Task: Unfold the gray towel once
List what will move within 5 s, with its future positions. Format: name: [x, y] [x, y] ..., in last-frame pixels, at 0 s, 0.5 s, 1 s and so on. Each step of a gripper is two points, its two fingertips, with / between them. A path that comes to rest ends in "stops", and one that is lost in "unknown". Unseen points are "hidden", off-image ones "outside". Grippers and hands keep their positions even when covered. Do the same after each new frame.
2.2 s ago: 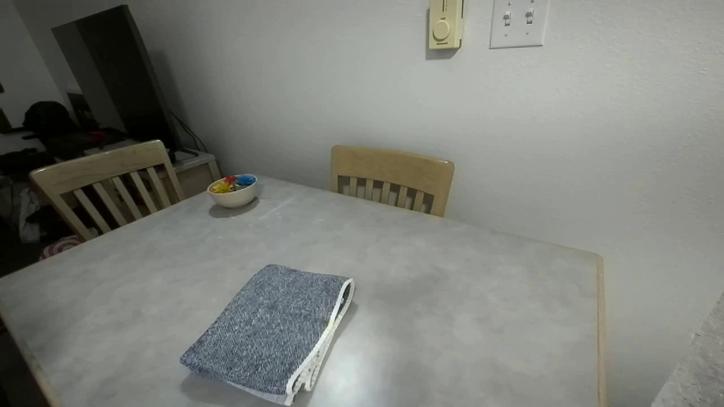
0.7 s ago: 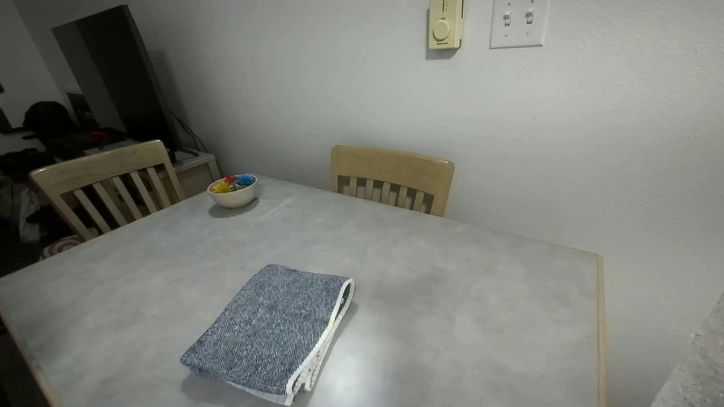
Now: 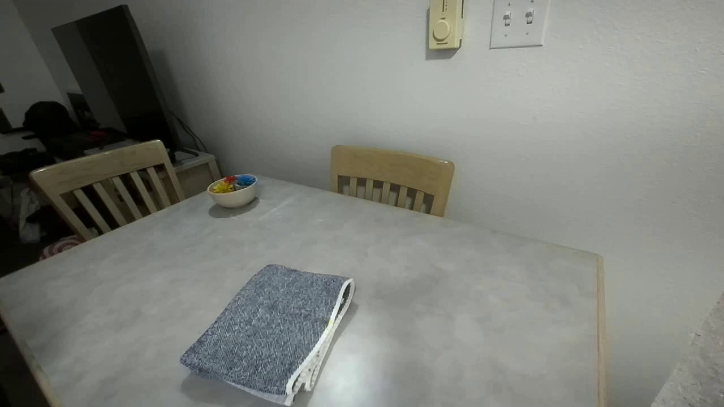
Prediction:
gripper: [3, 125]/outside [3, 125]/outside [5, 124]/outside [65, 132]/[37, 121] [116, 139]/[90, 134] [123, 131]/[96, 128] [178, 127]/[150, 120] [233, 160]/[203, 151] [233, 156]/[204, 149] [242, 173]/[211, 166] [263, 200]/[224, 201]

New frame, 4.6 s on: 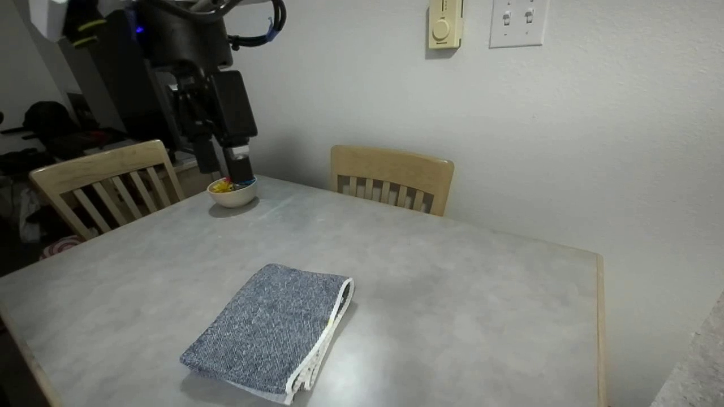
gripper: [246, 179]/[213, 172] [269, 206]/[226, 210] [285, 215]/[235, 220] [329, 240]/[257, 239] [350, 268]/[271, 259] [332, 268]/[266, 249] [337, 303]/[274, 282] [319, 289]/[266, 258] [333, 291]/[289, 256] [345, 315]/[306, 277] [342, 324]/[303, 283]

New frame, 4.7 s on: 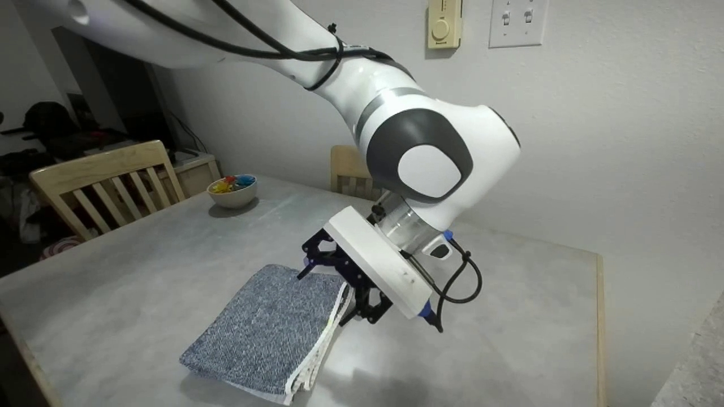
gripper: [341, 324]/[303, 283] [340, 326]/[302, 285] [324, 341]/[291, 301] [328, 342]/[295, 303] [333, 342]/[299, 304] [329, 342]/[298, 304] [318, 336]/[302, 315] [333, 336]/[308, 303] [333, 331]/[316, 309] [335, 325]/[319, 305] [325, 307]/[324, 305]

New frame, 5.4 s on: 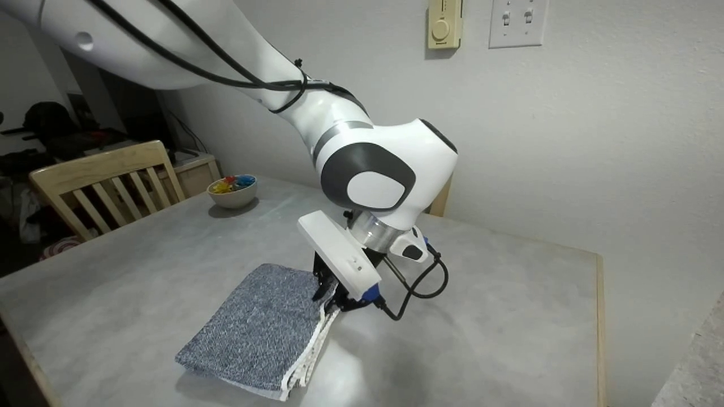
gray towel: [266, 329] [266, 329] [265, 329] [261, 327] [252, 326] [239, 324] [231, 321] [233, 319] [233, 317] [232, 315] [227, 315]
gripper: [327, 315]/[317, 303] [333, 328]/[309, 296] [320, 329]/[308, 311] [312, 319]/[310, 316] [293, 314]/[291, 312] [278, 306]/[276, 304] [267, 295]/[266, 293] [264, 274]/[263, 272] [248, 259]/[247, 257] [229, 253]/[227, 251] [208, 253]/[206, 251]

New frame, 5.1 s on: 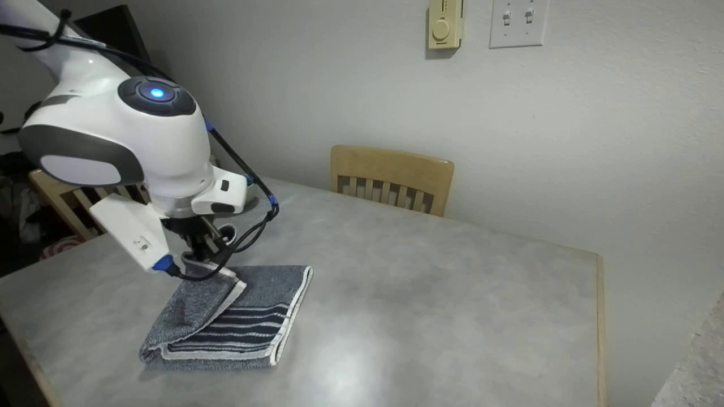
gray towel: [225, 315] [222, 315] [217, 303] [223, 292] [228, 280] [219, 281] [200, 286] [187, 283] [173, 283] [173, 287] [172, 289]
gripper: [202, 258]/[201, 256] [182, 282]/[181, 280] [185, 271]/[184, 269] [214, 240]/[212, 239] [218, 243]/[217, 242] [204, 245]/[203, 244] [162, 251]/[161, 250] [138, 231]/[137, 230] [109, 237]/[108, 236] [104, 254]/[94, 250] [114, 270]/[87, 259]

